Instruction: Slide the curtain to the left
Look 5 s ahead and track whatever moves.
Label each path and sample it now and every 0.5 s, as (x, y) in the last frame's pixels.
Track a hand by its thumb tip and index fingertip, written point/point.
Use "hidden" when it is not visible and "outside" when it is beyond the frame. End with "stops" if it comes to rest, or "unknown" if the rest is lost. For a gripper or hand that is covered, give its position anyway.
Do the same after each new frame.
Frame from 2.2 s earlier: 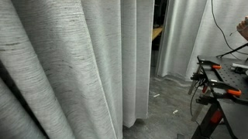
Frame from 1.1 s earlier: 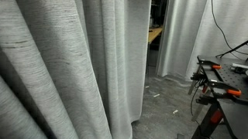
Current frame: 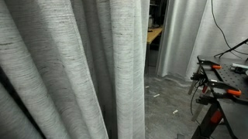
human hand: outside outside outside outside outside outside outside outside (239, 20)/(234, 19) (234, 18)/(228, 17) (238, 19)/(232, 18)

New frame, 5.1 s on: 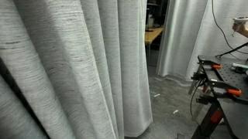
gray fabric curtain: (74, 69) (71, 68) (71, 68) (72, 69) (73, 69) (73, 69) (72, 69) (72, 69) (70, 69) (69, 69) (68, 69)
human hand: (240, 20)/(234, 19) (246, 19)/(241, 19) outside outside outside (245, 18)/(239, 17) (241, 18)/(236, 18) (238, 17)/(232, 19) (238, 18)/(233, 19) (240, 20)/(234, 21) outside

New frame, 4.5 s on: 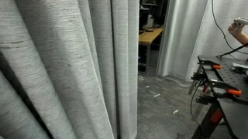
gray fabric curtain: (69, 69) (68, 69) (67, 70) (69, 70) (74, 70) (79, 70) (79, 69) (80, 70) (75, 70) (68, 71) (64, 71)

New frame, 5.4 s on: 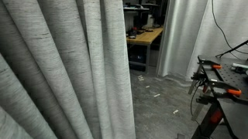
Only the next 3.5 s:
gray fabric curtain: (65, 71) (68, 70) (72, 70) (72, 69) (71, 69) (70, 69) stops

